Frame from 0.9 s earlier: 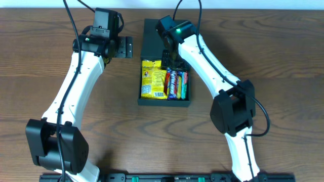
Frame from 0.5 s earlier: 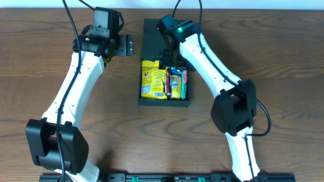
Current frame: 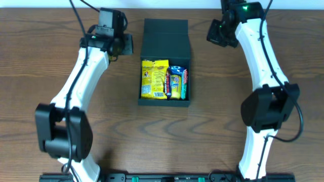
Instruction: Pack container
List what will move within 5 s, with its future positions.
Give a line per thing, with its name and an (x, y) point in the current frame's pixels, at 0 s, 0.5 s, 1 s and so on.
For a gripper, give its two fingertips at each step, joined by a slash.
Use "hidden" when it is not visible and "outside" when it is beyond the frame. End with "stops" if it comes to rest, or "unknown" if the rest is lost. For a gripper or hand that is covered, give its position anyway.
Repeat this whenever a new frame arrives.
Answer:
dark green box with hinged lid: (165, 63) (165, 63) (165, 63) (164, 63) (163, 61) (163, 55) (163, 63) (164, 82) stops
robot's left gripper: (125, 45)/(125, 45) (123, 48)/(123, 47) (137, 49)/(138, 49) (141, 47)/(141, 47) (140, 39)/(140, 39) (139, 25)/(139, 25) (135, 34)/(136, 34) (131, 40)/(131, 40) (106, 55)/(107, 55) (106, 123)/(109, 124) (94, 128)/(121, 132)
robot's right gripper: (216, 43)/(216, 43) (197, 50)/(197, 50) (189, 51)/(189, 51) (183, 50)/(183, 50) (182, 46)/(182, 46) (187, 38)/(187, 38) (194, 45)/(194, 45) (201, 51)/(201, 51) (223, 44)/(223, 44) (211, 115)/(212, 114) (202, 133)/(225, 126)

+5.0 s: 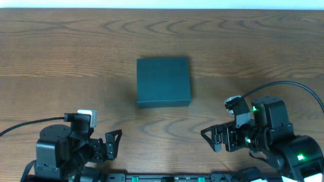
robot's left gripper: (94, 128)/(121, 132) (93, 128)/(120, 132) (68, 125)/(98, 124) (77, 133)/(103, 130) (79, 130)/(104, 126) stops
robot's right gripper: (202, 133)/(225, 126) (202, 133)/(225, 126) (202, 133)/(225, 126) (202, 133)/(225, 127) (202, 133)/(225, 127) (202, 133)/(225, 127) (208, 123)/(233, 115) (209, 126)/(234, 115) (210, 131)/(234, 120) stops

